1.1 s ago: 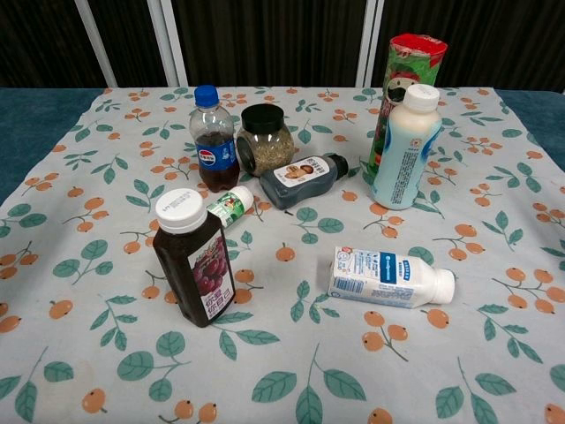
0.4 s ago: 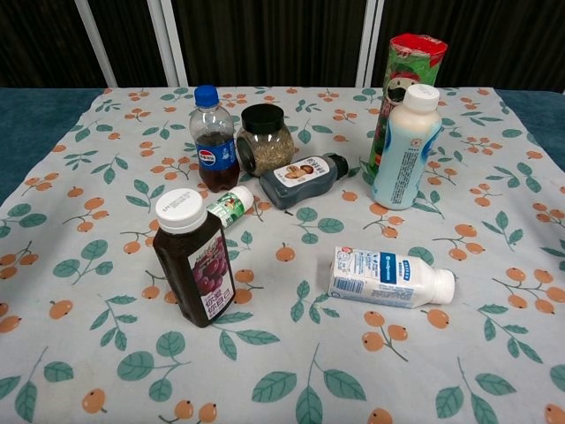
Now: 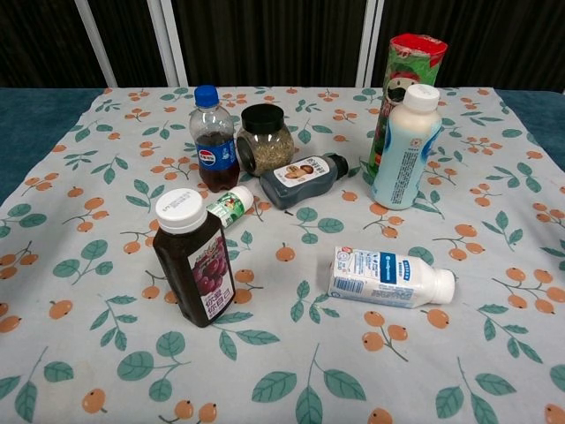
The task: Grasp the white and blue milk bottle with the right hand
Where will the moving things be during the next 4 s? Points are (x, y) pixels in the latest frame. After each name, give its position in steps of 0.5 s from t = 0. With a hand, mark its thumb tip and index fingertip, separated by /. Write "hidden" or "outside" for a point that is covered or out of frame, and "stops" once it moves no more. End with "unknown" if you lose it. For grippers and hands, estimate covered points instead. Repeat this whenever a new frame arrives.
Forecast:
white and blue milk bottle: (389, 279) (389, 279) (389, 279) (389, 279) (389, 279) (390, 279) (391, 275) (404, 242) (448, 151)
five-fingered robot hand: outside (563, 309)/(557, 178) (494, 331)/(432, 213) (394, 313)/(345, 203) (373, 313)/(331, 223) (370, 307)/(340, 237) (376, 288)/(356, 240) (400, 247)/(383, 196) (458, 144)/(452, 91)

